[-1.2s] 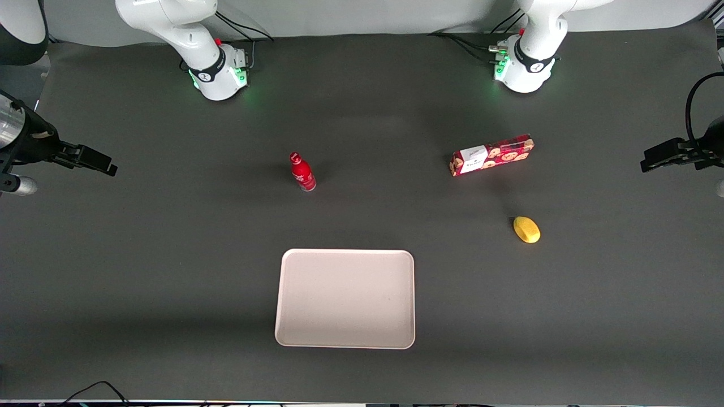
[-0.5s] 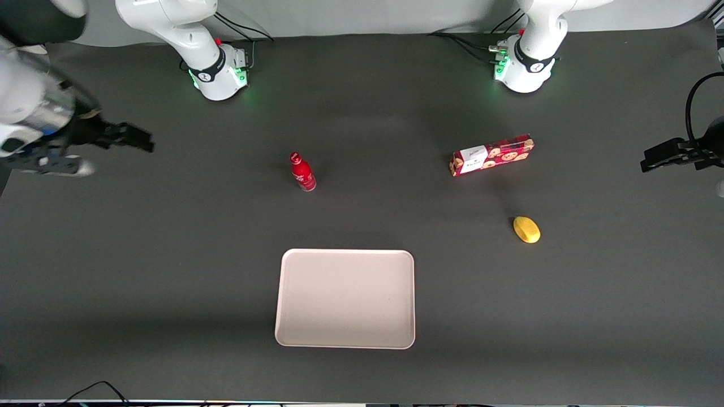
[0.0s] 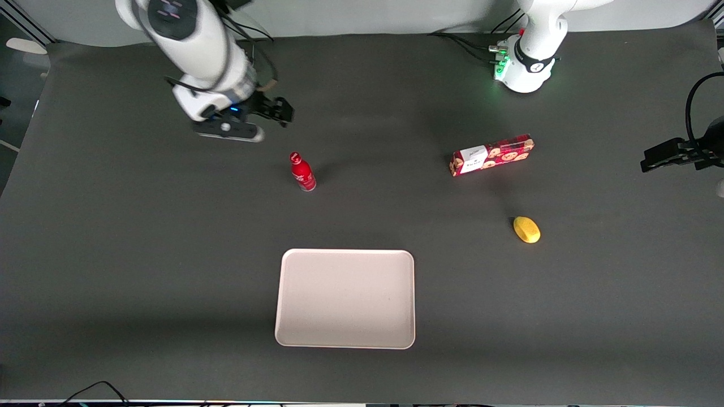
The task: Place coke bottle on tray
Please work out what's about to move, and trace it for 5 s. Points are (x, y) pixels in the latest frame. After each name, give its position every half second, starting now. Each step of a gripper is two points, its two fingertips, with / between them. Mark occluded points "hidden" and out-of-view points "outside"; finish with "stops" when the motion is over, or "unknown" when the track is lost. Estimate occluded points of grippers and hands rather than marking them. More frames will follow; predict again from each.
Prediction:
red coke bottle: (302, 172) (302, 172) (302, 172) (302, 172) (299, 172) (277, 174) (233, 171) (262, 222) (290, 273) (296, 286) (296, 287)
gripper: (244, 118)/(282, 123) (274, 141)/(306, 146) (277, 152)/(307, 158) (284, 154)/(306, 158) (291, 156)/(301, 158) (260, 153)/(272, 155) (209, 145)/(224, 147) (233, 217)/(246, 219) (275, 261)/(287, 264) (279, 274)/(290, 277) (257, 267)/(291, 277)

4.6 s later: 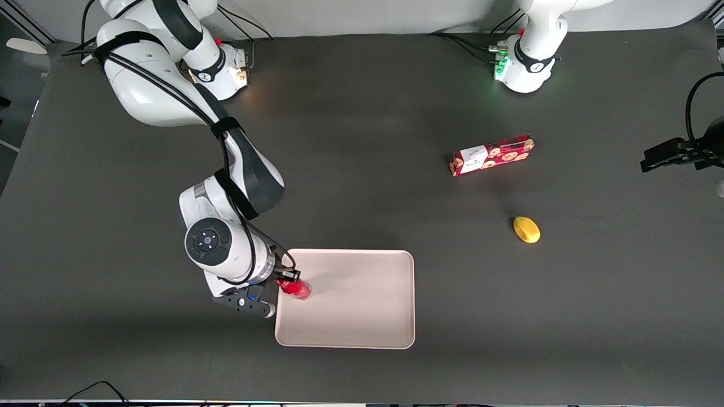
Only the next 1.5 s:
gripper: (277, 274)/(291, 278) (250, 260)/(286, 270) (165, 173)/(211, 179) (111, 156)/(151, 160)

